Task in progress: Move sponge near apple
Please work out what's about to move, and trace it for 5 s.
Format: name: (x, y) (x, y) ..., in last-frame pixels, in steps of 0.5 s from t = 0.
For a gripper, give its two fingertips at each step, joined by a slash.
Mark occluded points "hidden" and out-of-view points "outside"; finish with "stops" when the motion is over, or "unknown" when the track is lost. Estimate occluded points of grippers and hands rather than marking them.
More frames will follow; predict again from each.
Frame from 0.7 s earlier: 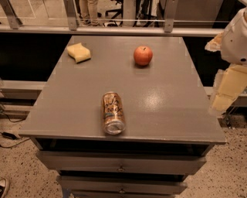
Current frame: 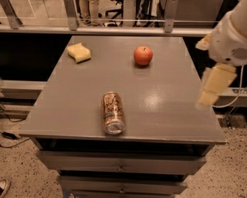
yellow sponge: (79, 53) (79, 53) (79, 53) (79, 53) (79, 53) (79, 53) (79, 53) (79, 53) (79, 52) (80, 52) (90, 48)
robot gripper with yellow fingers: (201, 108)/(196, 46) (161, 90)/(161, 39) (147, 85)/(150, 36) (133, 70)/(145, 28) (115, 63)/(129, 28) (95, 60)/(108, 31) (75, 56)/(87, 34) (72, 62)/(85, 40) (73, 63)/(82, 45) (76, 62)/(82, 49) (88, 56)/(93, 47)

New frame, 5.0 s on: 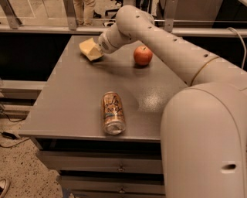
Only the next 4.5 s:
yellow sponge: (90, 48) (119, 39) (149, 31) (172, 30) (172, 40) (166, 48) (163, 53) (161, 56) (160, 60) (161, 62)
robot gripper with yellow fingers: (88, 56)/(93, 47) (117, 48)/(121, 38) (147, 42)/(150, 31) (169, 42)/(172, 29) (168, 51)/(172, 39) (162, 59)/(167, 47) (159, 63)/(163, 52) (157, 66)/(162, 55) (156, 70)/(160, 58) (151, 72)/(161, 53)

